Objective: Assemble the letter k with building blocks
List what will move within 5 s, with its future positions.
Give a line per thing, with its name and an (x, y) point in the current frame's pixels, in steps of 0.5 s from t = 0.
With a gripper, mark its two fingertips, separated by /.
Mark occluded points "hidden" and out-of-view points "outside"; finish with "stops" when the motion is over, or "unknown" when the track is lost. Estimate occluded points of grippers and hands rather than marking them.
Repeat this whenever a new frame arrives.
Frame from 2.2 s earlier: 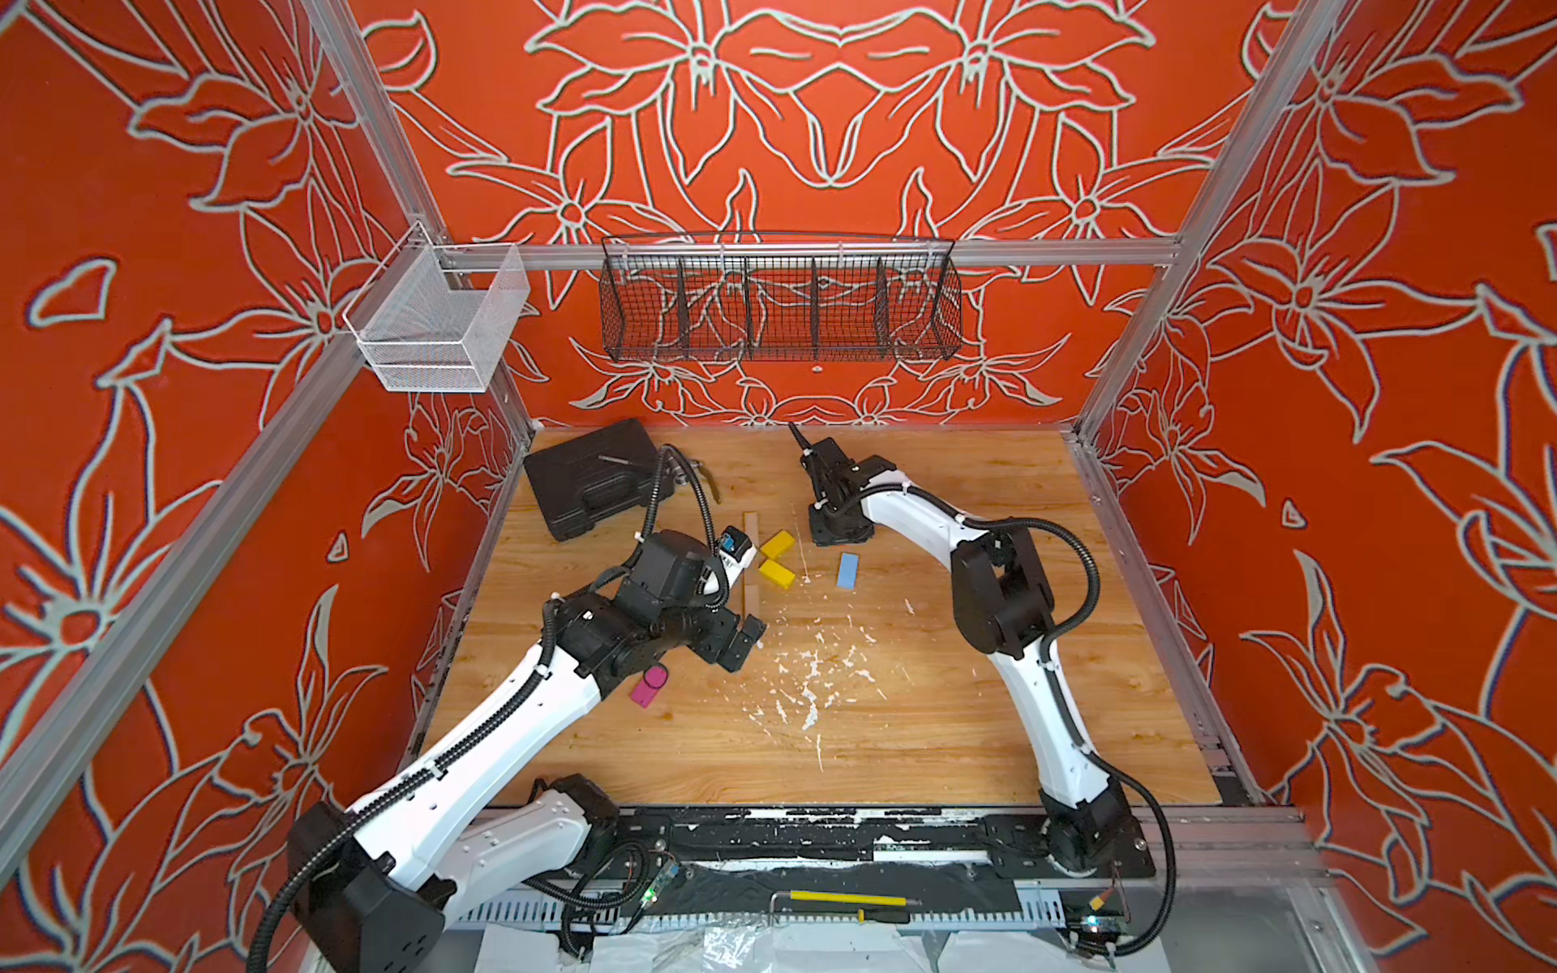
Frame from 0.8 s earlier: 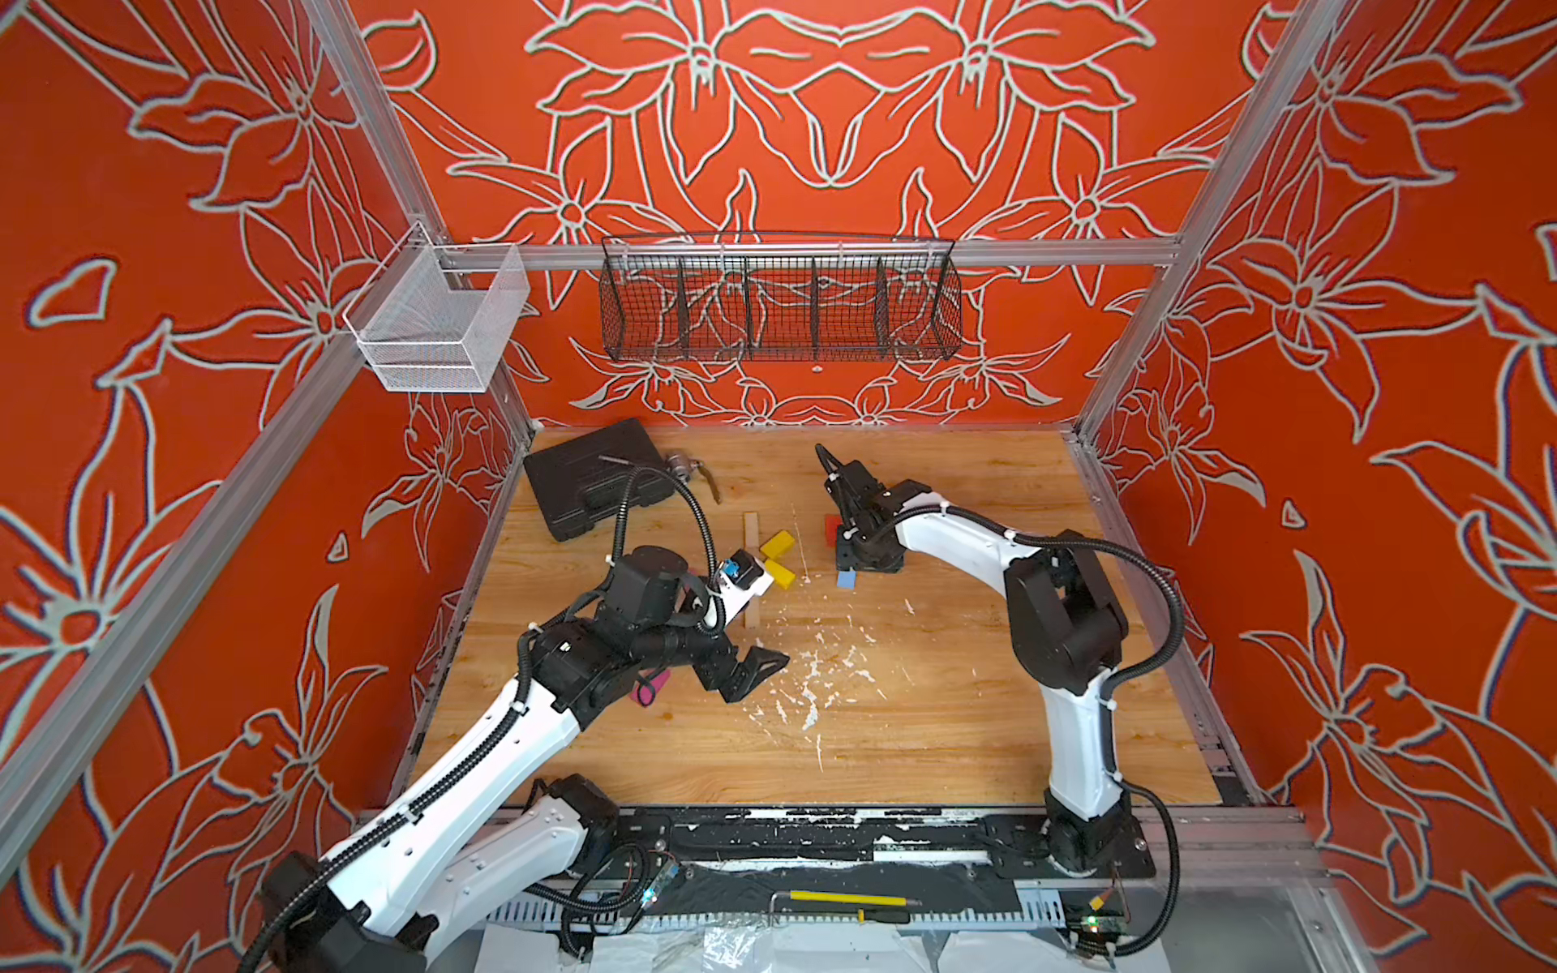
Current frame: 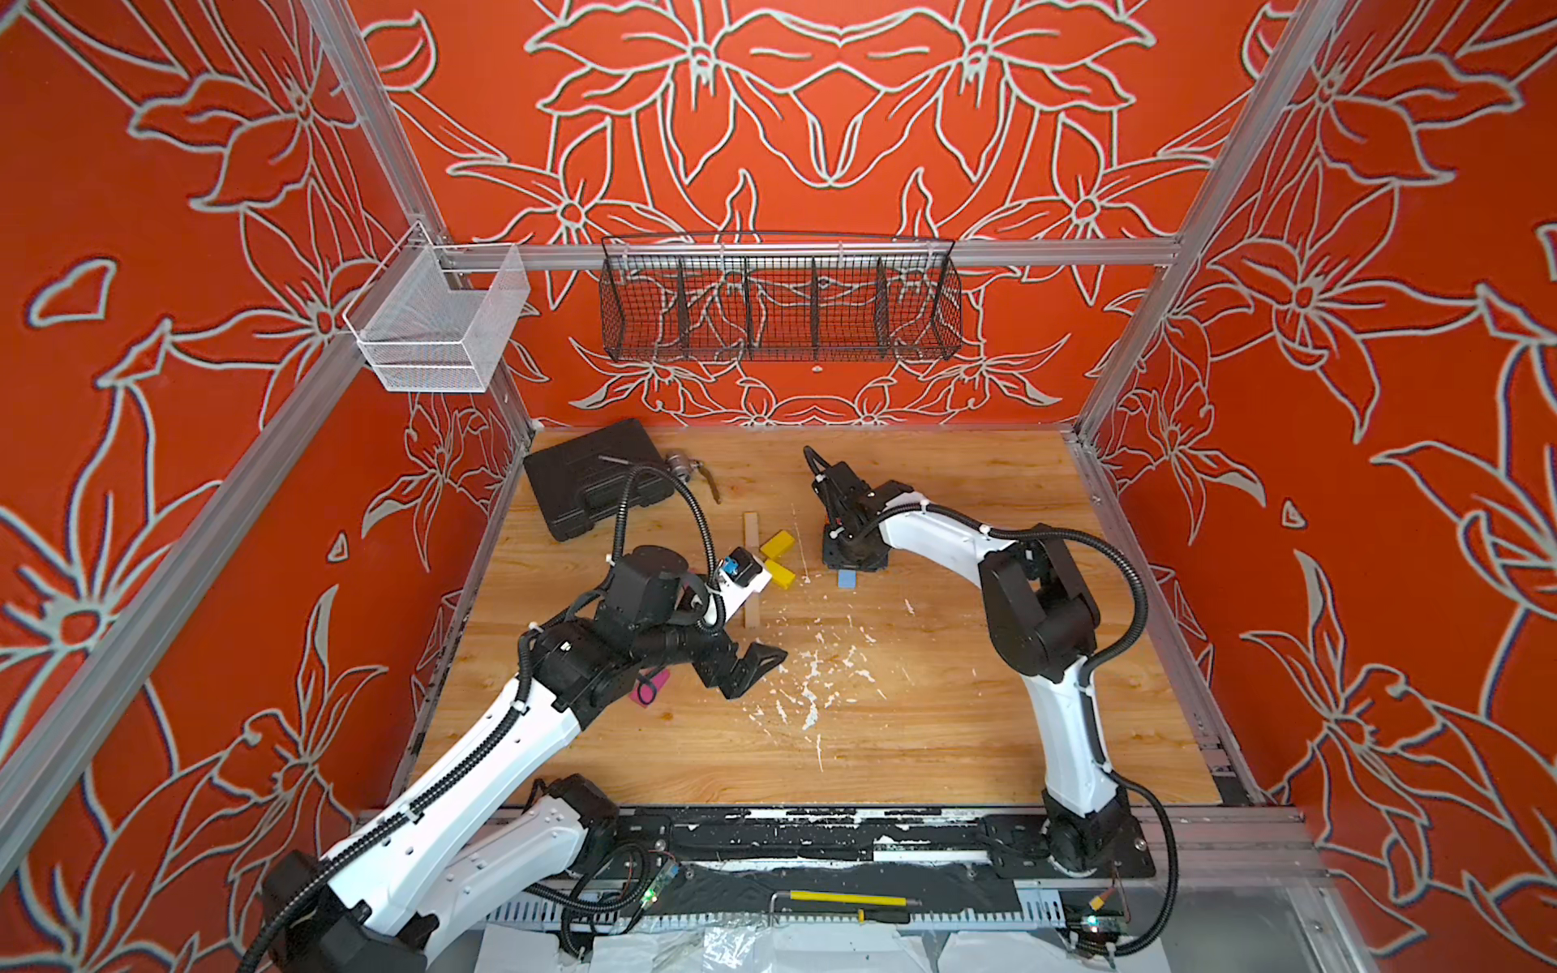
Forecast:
left gripper: (735, 696)/(786, 654) (732, 696)/(783, 652) (731, 694)/(783, 650) (731, 692)/(782, 649) (730, 691)/(781, 647) (730, 689)/(781, 645) (730, 687)/(781, 643) (731, 679)/(777, 635) (725, 658)/(742, 614) (697, 665)/(710, 632) (663, 691)/(695, 674)
right gripper: (830, 567)/(864, 569) (830, 567)/(861, 569) (826, 564)/(859, 566) (823, 560)/(856, 563) (820, 557)/(854, 559) (820, 557)/(854, 559) (820, 559)/(854, 561) (817, 555)/(854, 558) (837, 541)/(854, 517) (861, 541)/(860, 500) (873, 552)/(868, 511)

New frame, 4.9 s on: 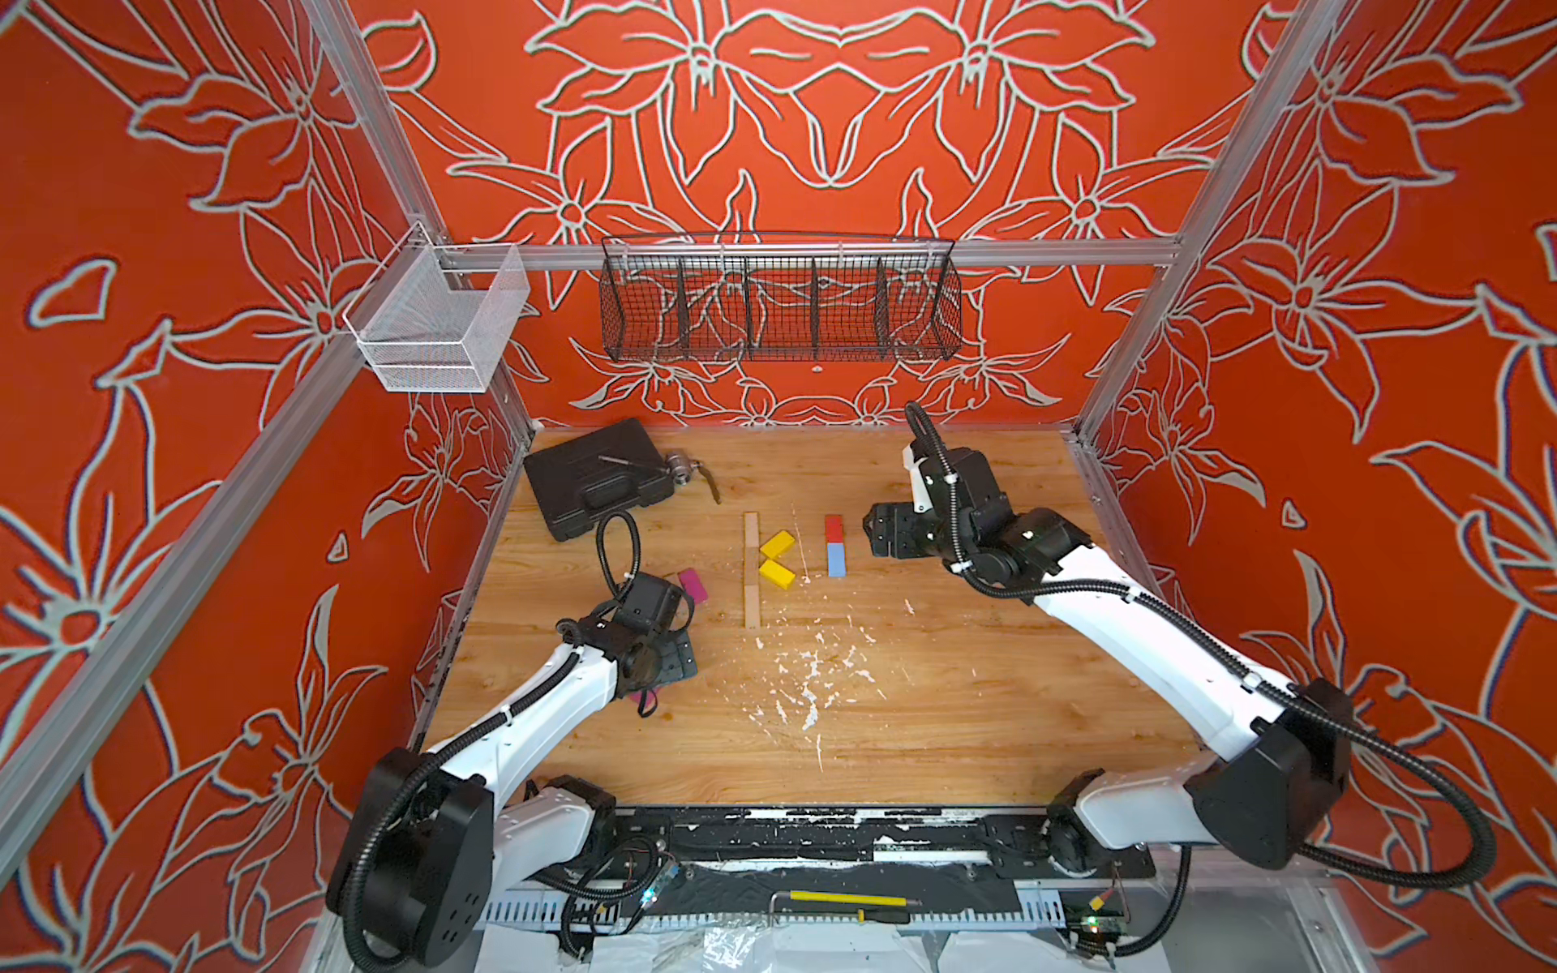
magenta block: (650, 686) (655, 689) (668, 696) (681, 686) (736, 633) (816, 607) (842, 599) stops
left gripper: (667, 688)/(696, 671) (656, 697)/(689, 684) (655, 699)/(682, 694) (667, 689)/(693, 685) (724, 638)/(751, 633) (804, 610)/(831, 607) (827, 605)/(856, 602) (826, 603)/(857, 601) (817, 607)/(849, 597) (778, 625)/(800, 579) (725, 679)/(769, 632)
right gripper: (873, 552)/(868, 511) (873, 552)/(868, 511) (874, 552)/(869, 511) (878, 553)/(874, 511) (892, 557)/(889, 513) (909, 569)/(904, 525) (916, 577)/(912, 533) (921, 579)/(916, 533) (920, 580)/(914, 535) (910, 584)/(898, 545) (866, 608)/(864, 569)

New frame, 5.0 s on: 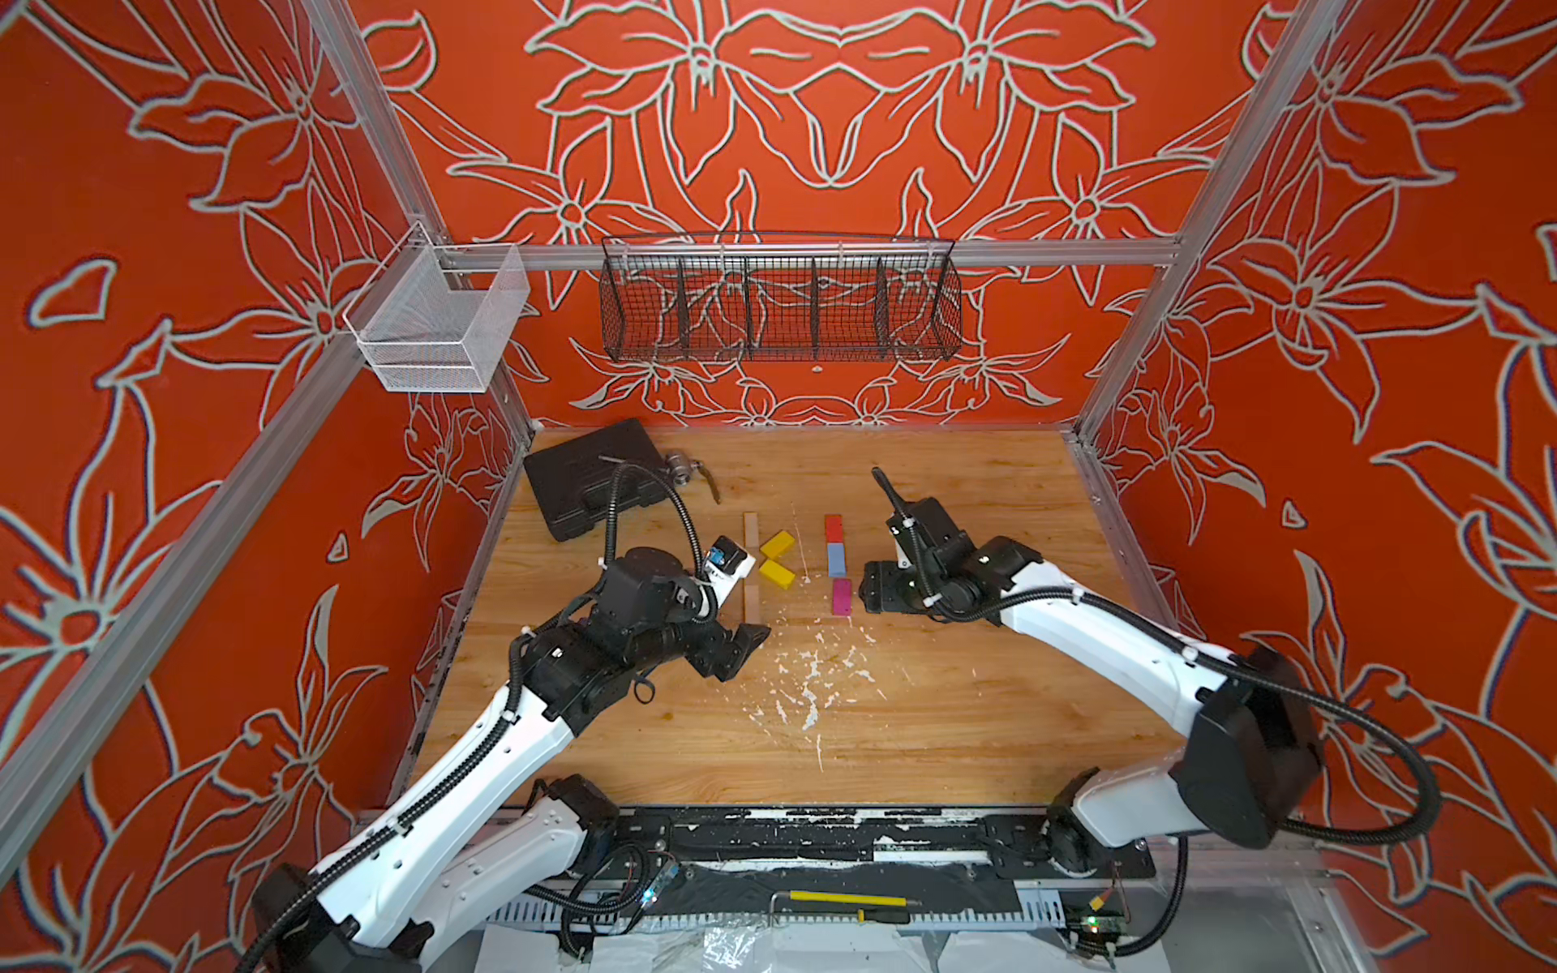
right gripper: (866, 608)/(864, 569) (845, 610)/(864, 594) (829, 608)/(862, 607) (824, 603)/(858, 606) (821, 602)/(856, 606) (819, 600)/(855, 604) stops

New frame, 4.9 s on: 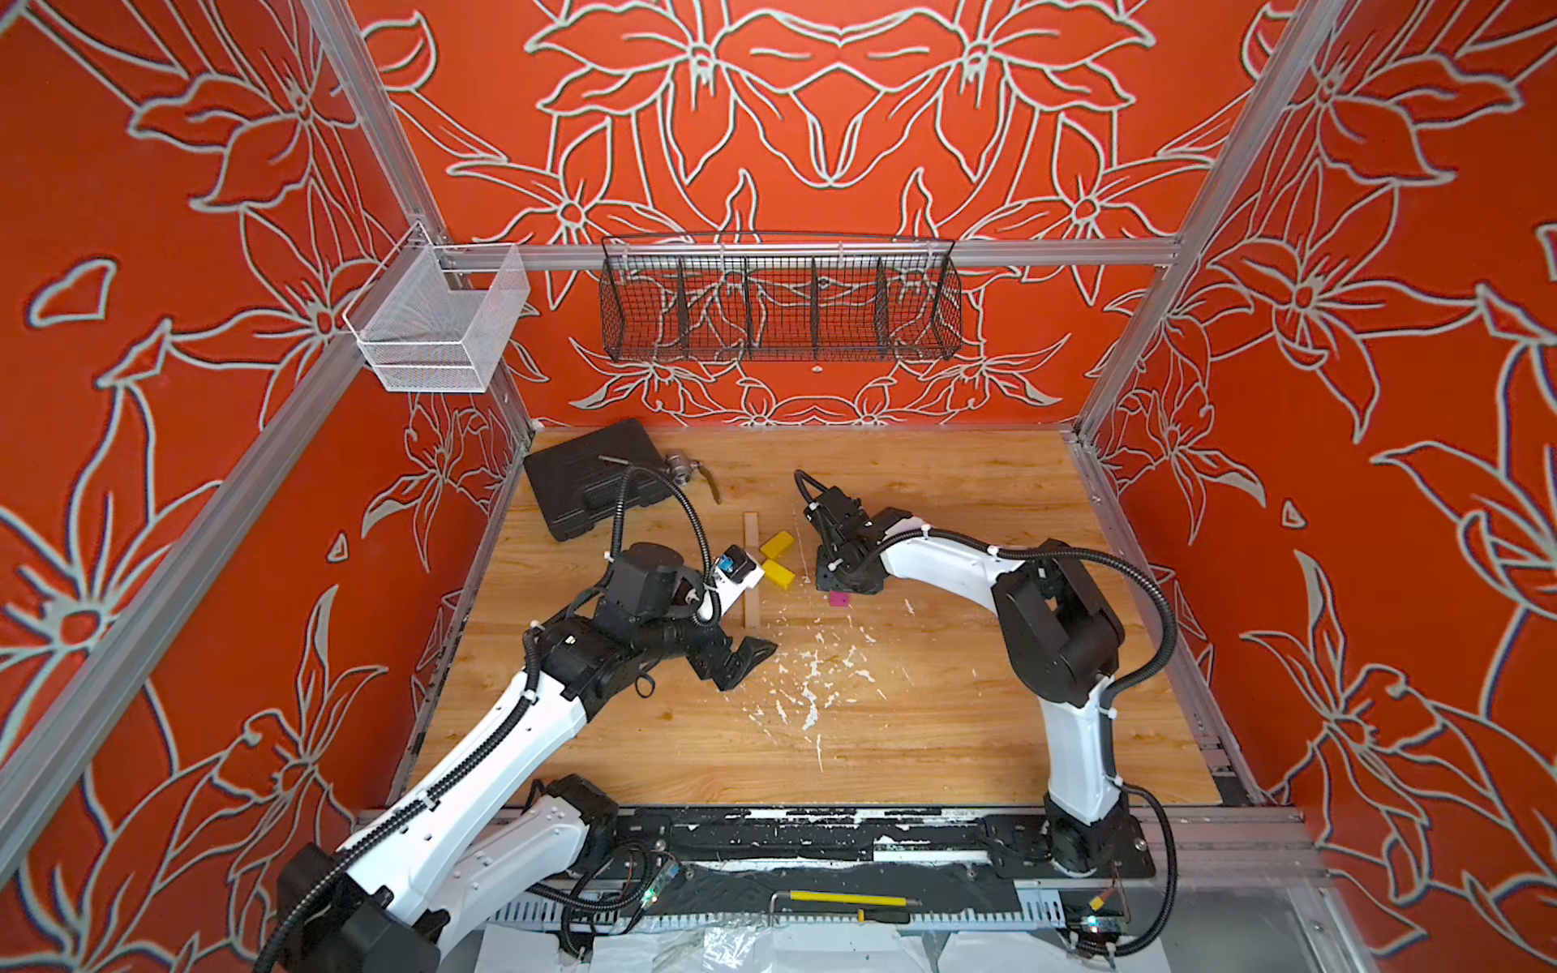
left gripper: (727, 688)/(776, 647) (727, 686)/(776, 645) (726, 686)/(776, 645) (725, 686)/(776, 645) (725, 685)/(775, 643) (725, 684)/(774, 642) (725, 684)/(774, 642) (725, 682)/(774, 638) (715, 611)/(725, 569) (670, 613)/(693, 597) (652, 626)/(683, 618)
right gripper: (822, 589)/(856, 594) (820, 587)/(854, 592) (821, 588)/(856, 591) (822, 590)/(856, 593) (822, 591)/(856, 594) (822, 590)/(856, 594) (822, 589)/(856, 594) (820, 589)/(854, 594) (847, 559)/(854, 527) (889, 587)/(881, 548) (904, 601)/(894, 559)

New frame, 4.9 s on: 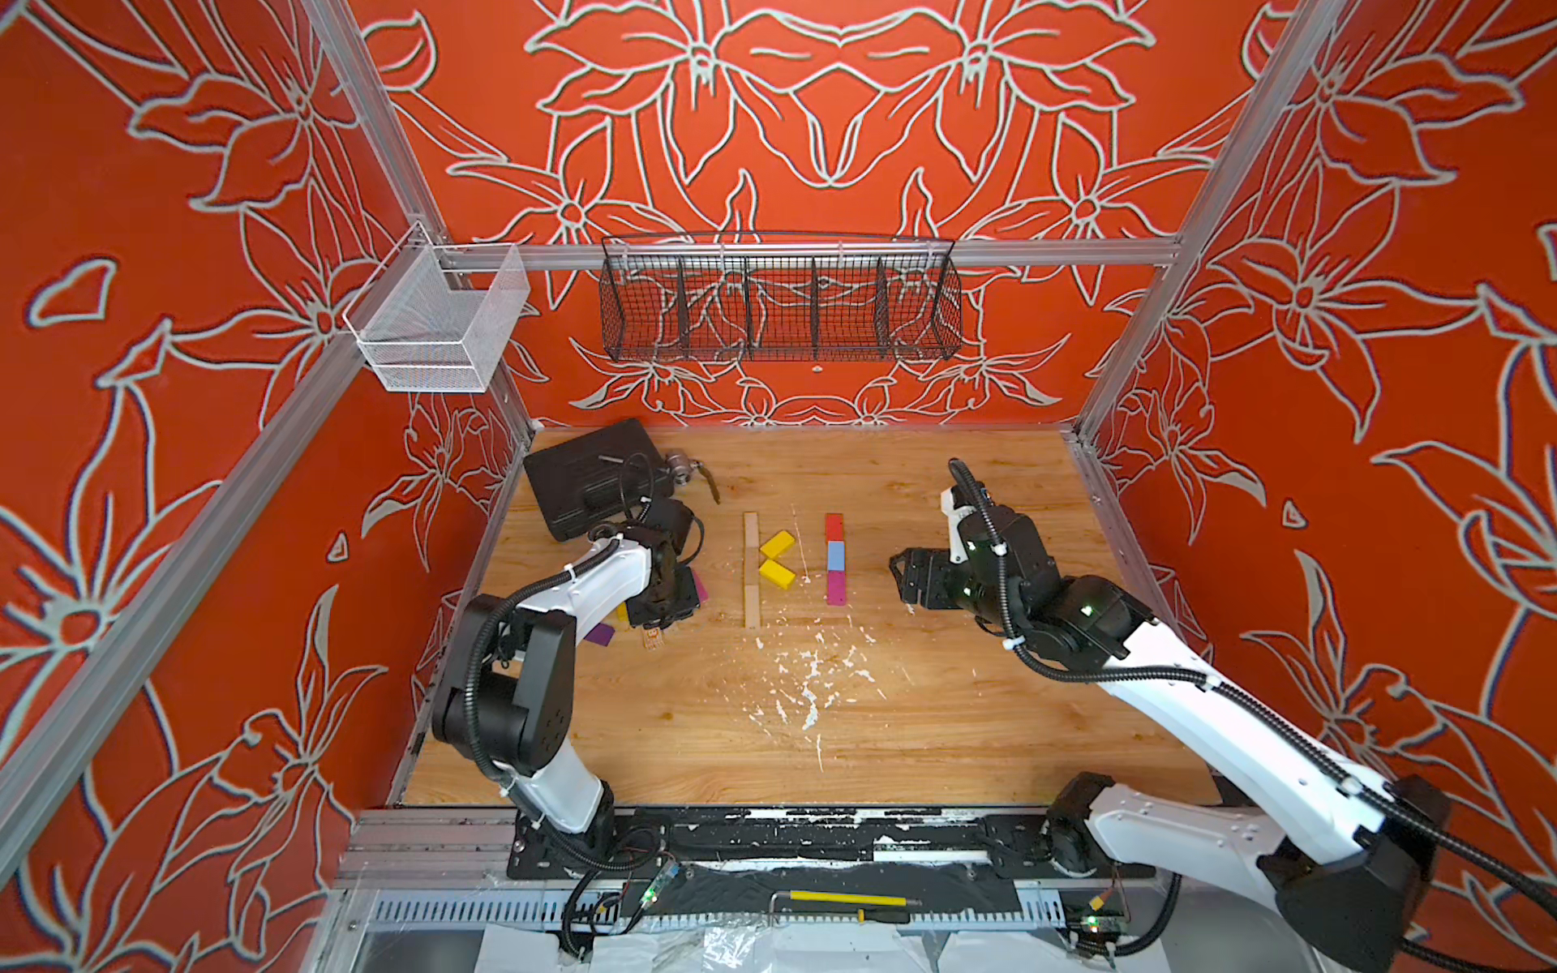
plain wooden block: (667, 620) (667, 620) (667, 620) (664, 623) hidden hidden (868, 550) stops
left gripper: (652, 625)/(684, 618) (652, 628)/(681, 620) (652, 628)/(679, 623) (650, 630)/(679, 623) (783, 577)/(800, 562) (849, 565)/(871, 541) (861, 562)/(885, 540) (859, 561)/(883, 539) (847, 558)/(872, 533) (793, 606)/(829, 568) (747, 643)/(790, 599)
right gripper: (903, 601)/(893, 559) (907, 601)/(898, 557) (907, 601)/(898, 557) (910, 598)/(903, 555) (944, 577)/(949, 535) (967, 597)/(967, 556) (968, 603)/(968, 562) (964, 599)/(965, 558) (955, 579)/(959, 539) (914, 546)/(928, 534) (870, 533)/(899, 546)

